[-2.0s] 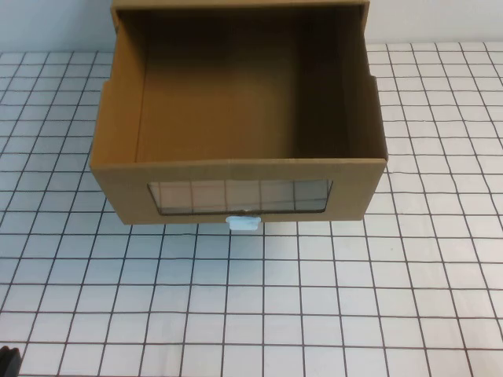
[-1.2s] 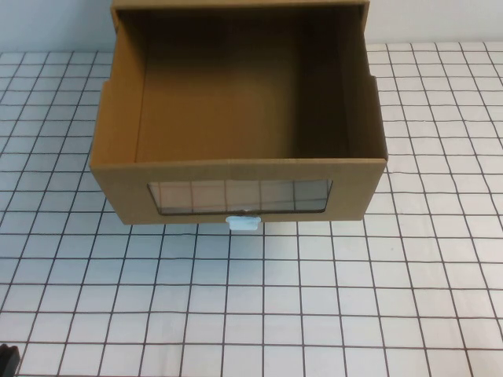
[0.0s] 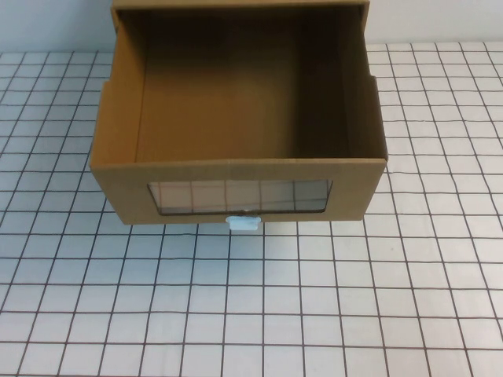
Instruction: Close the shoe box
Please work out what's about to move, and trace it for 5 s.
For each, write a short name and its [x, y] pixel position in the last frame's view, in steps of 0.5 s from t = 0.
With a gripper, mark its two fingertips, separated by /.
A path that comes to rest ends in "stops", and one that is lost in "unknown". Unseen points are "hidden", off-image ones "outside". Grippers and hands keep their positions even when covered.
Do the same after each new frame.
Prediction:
right gripper: outside outside outside outside outside outside outside [404, 178]/[408, 166] [348, 221]/[356, 205] [236, 313]/[242, 298] [179, 330]/[183, 320]

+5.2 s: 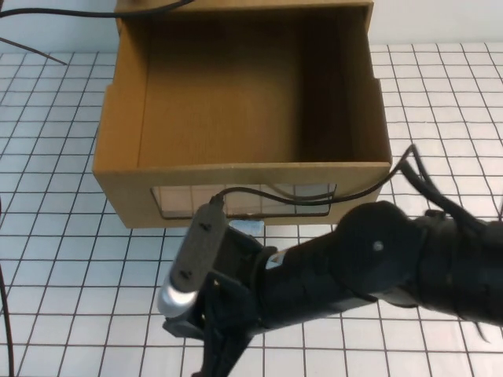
brown cardboard shoe box drawer with window: [242, 118] [245, 103] [246, 83] [247, 66] [247, 60] [246, 57] [244, 52] stops
right gripper: [164, 328]/[168, 319] [160, 255]/[163, 248] [164, 184]/[167, 177] [175, 143]/[178, 136] [180, 140]/[183, 133] [243, 105]/[247, 98] [351, 38]/[354, 32] outside outside outside outside

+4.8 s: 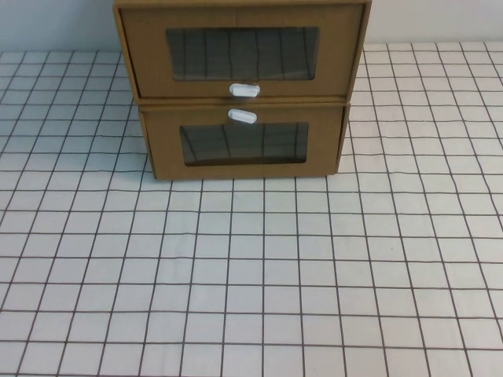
left gripper: outside outside outside outside outside [0, 331]/[2, 335] [0, 347]/[6, 347] stops

